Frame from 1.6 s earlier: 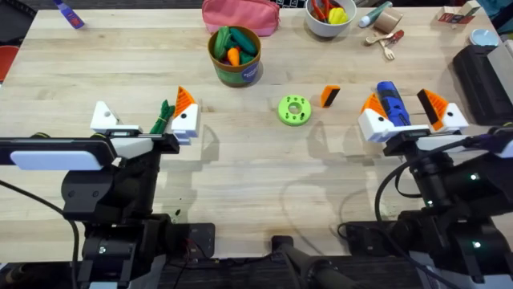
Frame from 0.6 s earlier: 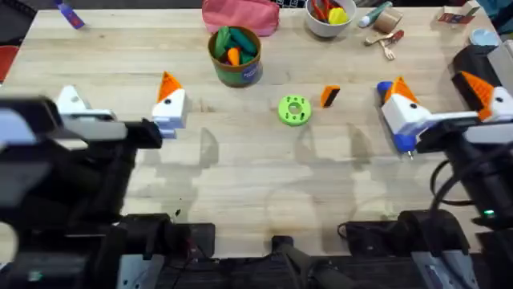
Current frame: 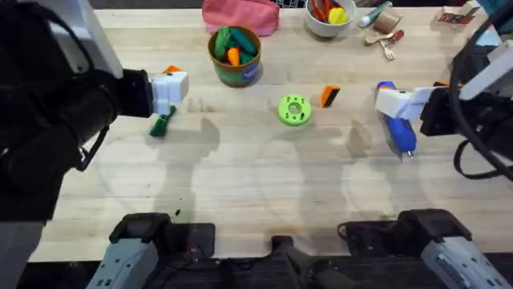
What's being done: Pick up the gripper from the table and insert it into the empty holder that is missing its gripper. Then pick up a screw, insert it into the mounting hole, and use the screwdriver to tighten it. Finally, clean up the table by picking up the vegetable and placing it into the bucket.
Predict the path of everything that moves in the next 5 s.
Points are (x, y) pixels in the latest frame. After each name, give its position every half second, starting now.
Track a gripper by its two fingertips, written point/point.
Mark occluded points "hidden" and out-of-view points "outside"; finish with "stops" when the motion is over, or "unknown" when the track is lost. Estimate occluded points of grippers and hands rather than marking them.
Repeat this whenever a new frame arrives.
left gripper: (96, 74)/(170, 67) (108, 88)/(170, 88) (119, 101)/(169, 109) (129, 113)/(169, 126) (132, 114)/(171, 127) (147, 118)/(163, 123) (146, 118)/(162, 124) (126, 109)/(170, 122) (113, 86)/(167, 93) (100, 63)/(163, 64) (62, 39)/(148, 33)
right gripper: (390, 91)/(438, 83) (390, 90)/(438, 83) (390, 90)/(438, 82) (390, 90)/(438, 82) (390, 90)/(438, 82) (390, 90)/(438, 82) (390, 90)/(438, 82) (389, 91)/(437, 84) (385, 96)/(435, 92) (381, 102)/(433, 101) (381, 147)/(433, 147)

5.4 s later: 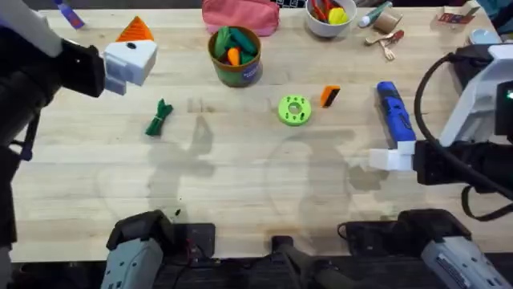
left gripper: (40, 26)/(137, 16) (64, 22)/(164, 17) (100, 34)/(198, 46) (143, 59)/(234, 92) (185, 92)/(254, 135) (209, 112)/(262, 160) (210, 113)/(263, 164) (211, 114)/(264, 169) (205, 112)/(260, 164) stops

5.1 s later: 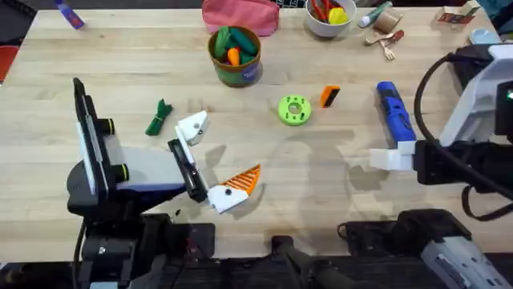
orange gripper finger with black pad: (329, 96) (329, 96) (329, 96) (329, 96) (329, 96) (329, 96) (329, 96) (329, 96) (330, 96) (326, 87) (307, 57)
right gripper: (382, 156)/(433, 156) (384, 155)/(435, 155) (384, 155)/(435, 155) (374, 125)/(424, 120) (365, 95)/(414, 85) (334, 85)/(378, 79) (323, 88)/(361, 84) (326, 92)/(349, 90) (329, 95)/(336, 96) (326, 86)/(331, 88) (306, 55)/(311, 62)

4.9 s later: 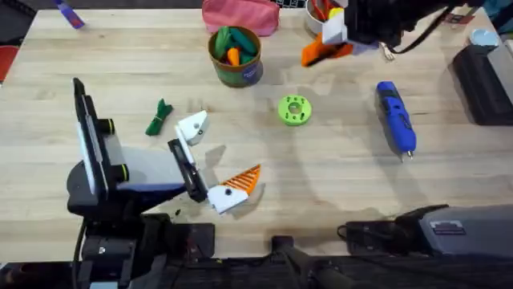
orange gripper finger with black pad: (316, 53) (272, 73) (255, 105) (241, 123) (233, 123) (228, 125) (226, 128) (224, 132) (222, 131) (221, 130) (214, 129)
right gripper: (314, 51)/(320, 58) (271, 71)/(275, 78) (259, 102)/(263, 108) (249, 120)/(253, 126) (242, 119)/(246, 125) (238, 121)/(242, 127) (235, 124)/(239, 130) (233, 127)/(237, 133) (232, 126)/(236, 133) (230, 125)/(234, 132) (223, 124)/(228, 131)

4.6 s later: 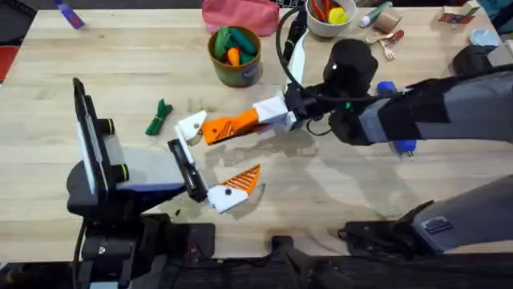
orange gripper finger with black pad: (220, 130) (213, 128) (206, 127) stops
left gripper: (205, 112)/(260, 164) (204, 111)/(259, 163) (203, 110)/(259, 162) (203, 110)/(259, 162) (203, 110)/(259, 162) (203, 110)/(259, 162) (203, 110)/(259, 162) (203, 110)/(259, 162) (203, 110)/(259, 162) (222, 117)/(259, 163) (235, 122)/(260, 164)
right gripper: (230, 125)/(234, 132) (222, 123)/(226, 130) (214, 122)/(219, 129) (212, 120)/(217, 128) (213, 119)/(218, 127) (213, 118)/(217, 127) (211, 118)/(216, 127) (211, 118)/(216, 127) (211, 118)/(216, 127) (208, 114)/(218, 127) (215, 96)/(228, 115)

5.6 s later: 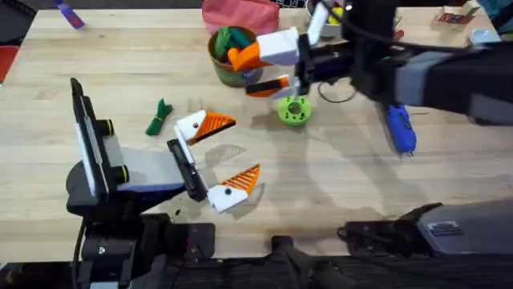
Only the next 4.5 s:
right gripper: (232, 66)/(246, 91) (275, 73)/(302, 86) (284, 91)/(312, 91) (294, 110)/(321, 96) (294, 116)/(319, 103) (292, 119)/(314, 110) (295, 117)/(311, 111) (298, 116)/(308, 112) (301, 115)/(305, 113) (301, 107)/(306, 106)

